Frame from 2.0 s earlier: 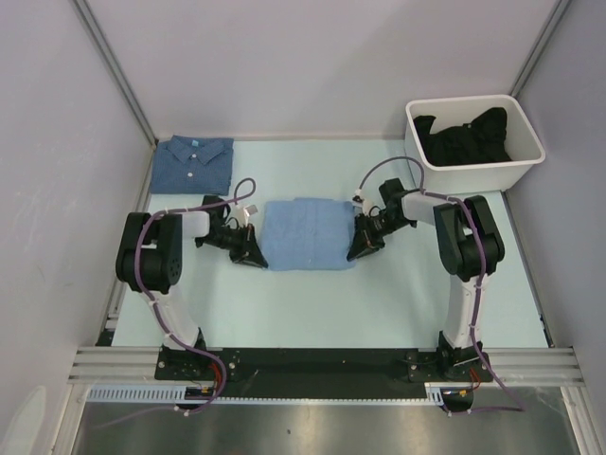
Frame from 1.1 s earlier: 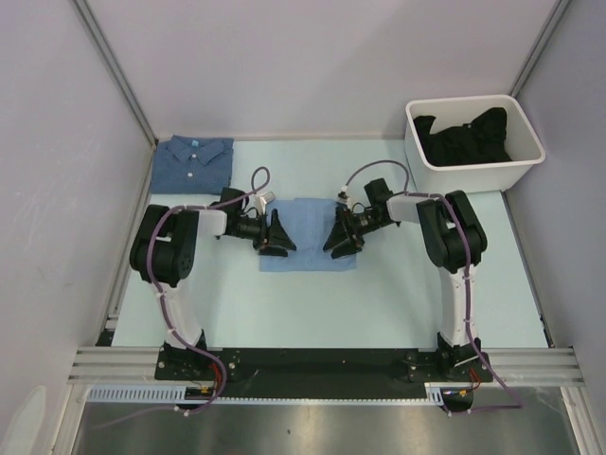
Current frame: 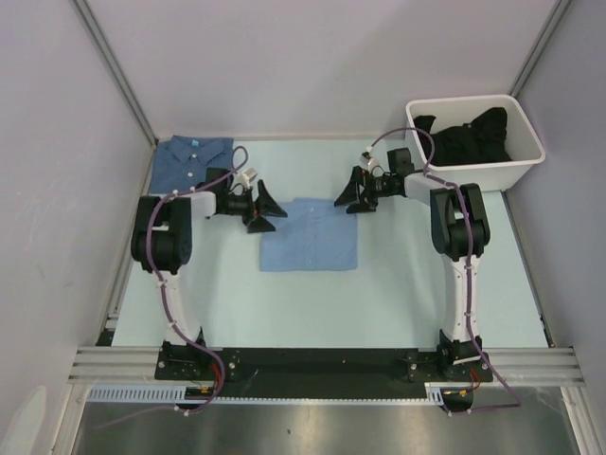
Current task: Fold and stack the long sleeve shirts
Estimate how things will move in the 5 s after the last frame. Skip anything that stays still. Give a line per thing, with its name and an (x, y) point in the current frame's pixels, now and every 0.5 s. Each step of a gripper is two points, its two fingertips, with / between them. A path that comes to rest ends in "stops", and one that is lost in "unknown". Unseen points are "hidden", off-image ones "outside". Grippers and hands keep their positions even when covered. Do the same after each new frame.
light blue folded shirt: (309, 235) (309, 235) (309, 235) (309, 235) (309, 235) (310, 235) (318, 243) (313, 247) (313, 247) (314, 248) (307, 235)
robot's left gripper: (276, 228)/(287, 215) (293, 206)/(304, 199) (258, 214)/(269, 210) (287, 269)/(297, 265) (254, 257)/(266, 258) (258, 269)/(264, 272) (288, 299)/(288, 299) (278, 198)/(287, 210) (281, 206)/(291, 210) (290, 219)/(296, 219) (294, 221)/(294, 221)
robot's right gripper: (335, 205)/(347, 211) (320, 207)/(333, 212) (344, 202)/(359, 206) (318, 260)/(330, 267) (352, 259)/(368, 262) (352, 258)/(364, 263) (364, 248)/(375, 251) (370, 240)/(382, 241) stops

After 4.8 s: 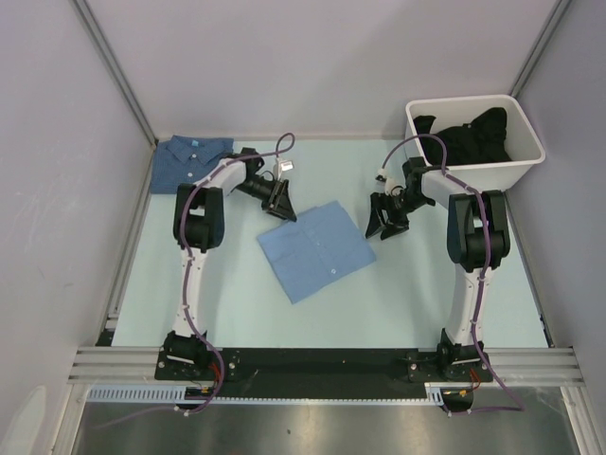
light blue folded shirt: (316, 251) (295, 212) (266, 166) (294, 217) (311, 246) (311, 246) (312, 239) (301, 240) (298, 252) (296, 264) (296, 270)
robot's left gripper: (293, 221)/(297, 221) (286, 210)/(286, 210) (263, 140)/(263, 140) (318, 248)/(318, 248) (339, 258)/(346, 278) (270, 216)/(282, 223) (276, 250)/(277, 250) (275, 271)/(280, 274) (232, 231)/(243, 232) (259, 259)/(259, 259) (253, 265)/(261, 262)
robot's right gripper: (366, 236)/(380, 238) (368, 236)/(381, 238) (374, 227)/(388, 228) (373, 238)/(386, 250) (371, 243)/(383, 265) (346, 248)/(355, 260) (352, 241)/(352, 241) (328, 222)/(328, 222) (303, 252)/(303, 252) (303, 213)/(305, 200) (352, 219)/(364, 215)

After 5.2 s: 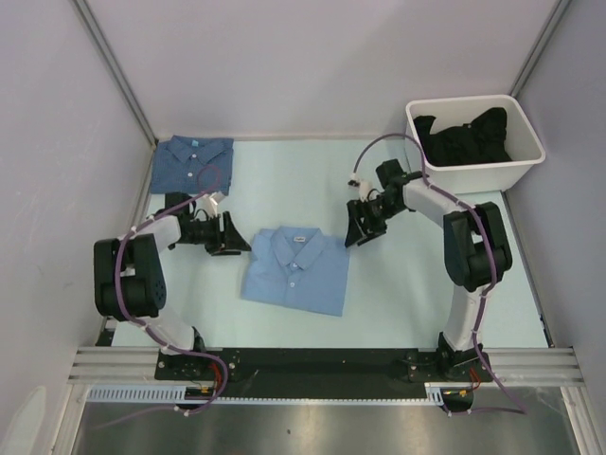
light blue folded shirt: (296, 270) (299, 266) (323, 248) (324, 246) (324, 245) (323, 244) (322, 243) (317, 240) (313, 235) (292, 211) (252, 171)
robot's left gripper: (242, 252)/(251, 249) (237, 251)/(250, 247) (221, 228)/(242, 226) (238, 266)/(254, 249) (246, 270)/(261, 252) (249, 273)/(263, 255) (270, 269)/(283, 253) (276, 260)/(286, 243) (281, 228)/(284, 224) (272, 194)/(272, 194) (233, 143)/(233, 143)
robot's right gripper: (346, 245)/(356, 243) (346, 249)/(346, 249) (357, 207)/(367, 203) (315, 277)/(315, 268) (299, 292)/(298, 281) (296, 290)/(295, 287) (289, 274)/(289, 274) (277, 266)/(277, 266) (267, 254)/(267, 254) (283, 239)/(297, 212) (316, 237)/(334, 214)

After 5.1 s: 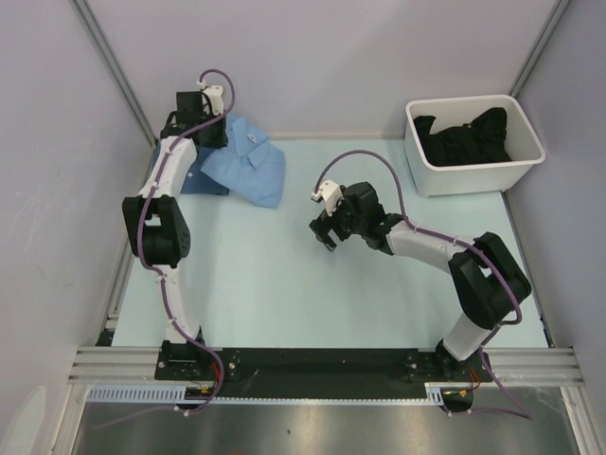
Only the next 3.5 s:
light blue folded shirt: (244, 163) (223, 157) (209, 156) (201, 154) (195, 156) (190, 160) (186, 162) (185, 164)
robot's left gripper: (228, 140)/(228, 140) (205, 132)/(205, 132) (200, 127)/(200, 127) (186, 126)/(186, 126) (173, 134)/(173, 134) (142, 146)/(163, 145) (155, 146)/(183, 148) (240, 185)/(264, 194)
robot's right gripper: (317, 238)/(335, 214) (321, 240)/(339, 216) (323, 240)/(341, 216) (321, 239)/(339, 215) (320, 238)/(338, 214) (322, 231)/(339, 207) (345, 195)/(367, 174) (379, 184)/(404, 169)

